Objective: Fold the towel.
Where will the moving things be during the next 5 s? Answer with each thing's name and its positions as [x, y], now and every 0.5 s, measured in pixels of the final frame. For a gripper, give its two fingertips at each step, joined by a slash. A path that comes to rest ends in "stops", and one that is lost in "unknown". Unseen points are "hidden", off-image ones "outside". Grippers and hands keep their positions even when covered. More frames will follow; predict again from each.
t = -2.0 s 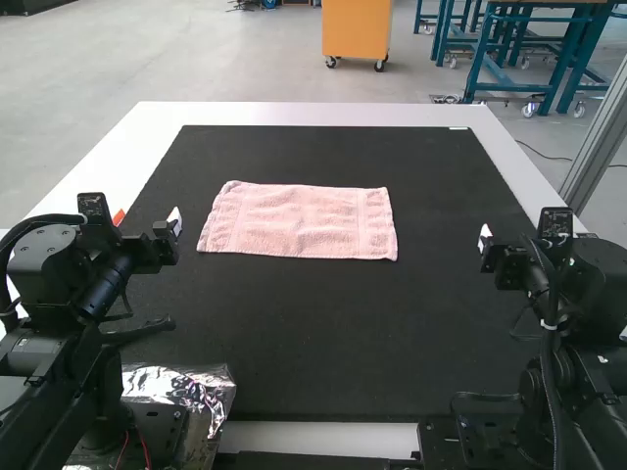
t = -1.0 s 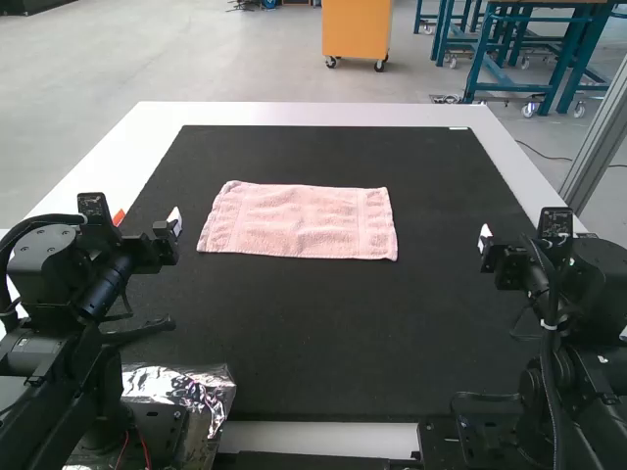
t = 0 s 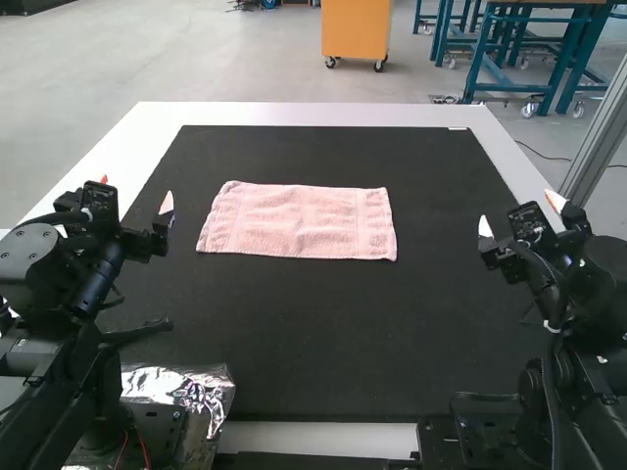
robot's left gripper: [105, 185]/[167, 197] [63, 100]/[135, 107] [155, 198]/[200, 194] [176, 197]/[216, 194] [187, 195]/[224, 194] [193, 195]/[228, 194] [194, 194]/[228, 193] [193, 199]/[223, 199] [214, 198]/[214, 198] [216, 182]/[216, 182] [200, 199]/[231, 199]
robot's right gripper: [488, 220]/[545, 193] [503, 142]/[571, 122] [436, 198]/[476, 196] [396, 206]/[430, 203] [377, 204]/[409, 200] [374, 201]/[403, 197] [370, 202]/[400, 196] [375, 203]/[396, 199] [381, 205]/[381, 205] [378, 201]/[378, 201] [376, 201]/[376, 201]

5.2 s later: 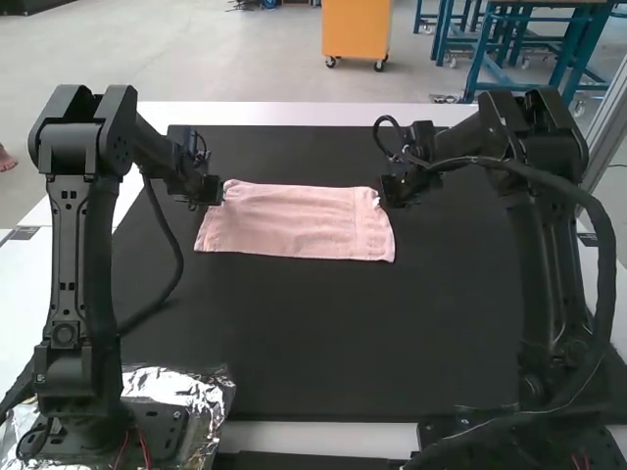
pink towel: [297, 221] [294, 219] [295, 219] [298, 227] [298, 233] [299, 243] [297, 243] [297, 243] [331, 236] [340, 233] [321, 234]
robot's left gripper: [203, 200]/[222, 200] [217, 200]/[217, 200] [214, 188]/[214, 188] [203, 194]/[203, 194] [197, 209]/[197, 209] [187, 239]/[203, 238] [163, 229]/[202, 226] [162, 221]/[201, 217] [162, 216]/[200, 212] [165, 197]/[204, 194] [165, 196]/[204, 192]
robot's right gripper: [376, 201]/[376, 201] [378, 201]/[378, 201] [379, 178]/[379, 178] [395, 199]/[395, 199] [399, 215]/[399, 215] [395, 251]/[411, 250] [375, 244]/[404, 240] [381, 246]/[398, 243] [409, 238]/[409, 238] [409, 211]/[409, 211] [332, 216]/[332, 216]

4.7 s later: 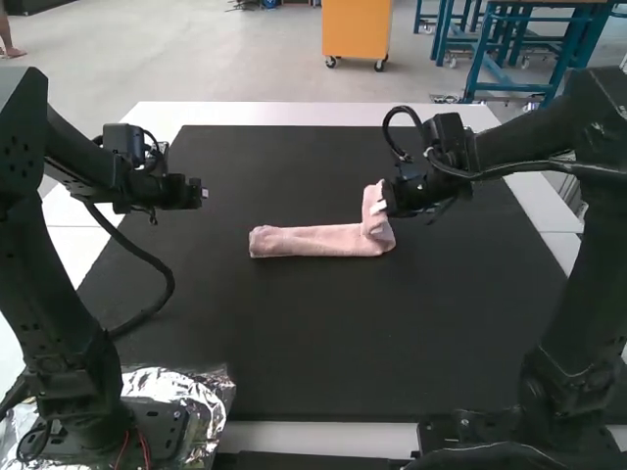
pink towel: [331, 233] [314, 235] [300, 235] stops
robot's left gripper: [165, 197]/[204, 193] [165, 195]/[204, 190] [165, 196]/[204, 192] [165, 196]/[204, 191] [165, 196]/[203, 190] [164, 193]/[203, 187] [164, 192]/[203, 186] [170, 176]/[209, 171] [142, 71]/[193, 69] outside outside
robot's right gripper: [372, 207]/[372, 207] [317, 222]/[317, 222] [282, 221]/[282, 221] [251, 233]/[274, 223] [285, 190]/[285, 190] [287, 227]/[287, 227] [279, 236]/[279, 236] [271, 193]/[271, 193] [324, 43]/[363, 40] outside outside

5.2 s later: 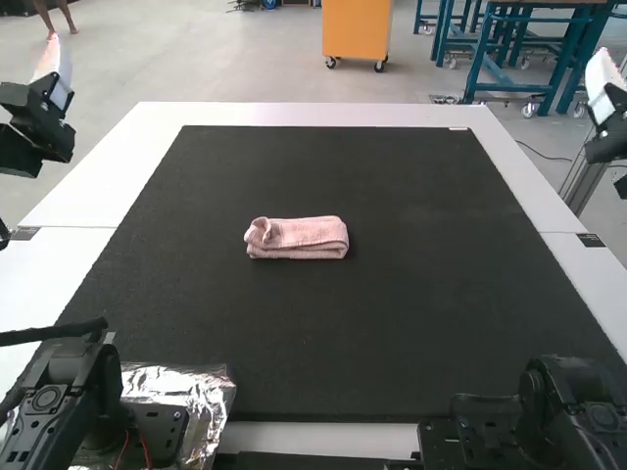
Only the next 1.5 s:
robot's left gripper: outside/[51, 36] [88, 174]/[152, 176] [97, 220]/[152, 208] [97, 220]/[152, 208]
robot's right gripper: [595, 55]/outside [505, 180]/[574, 175] [487, 225]/[546, 222] [487, 225]/[546, 223]

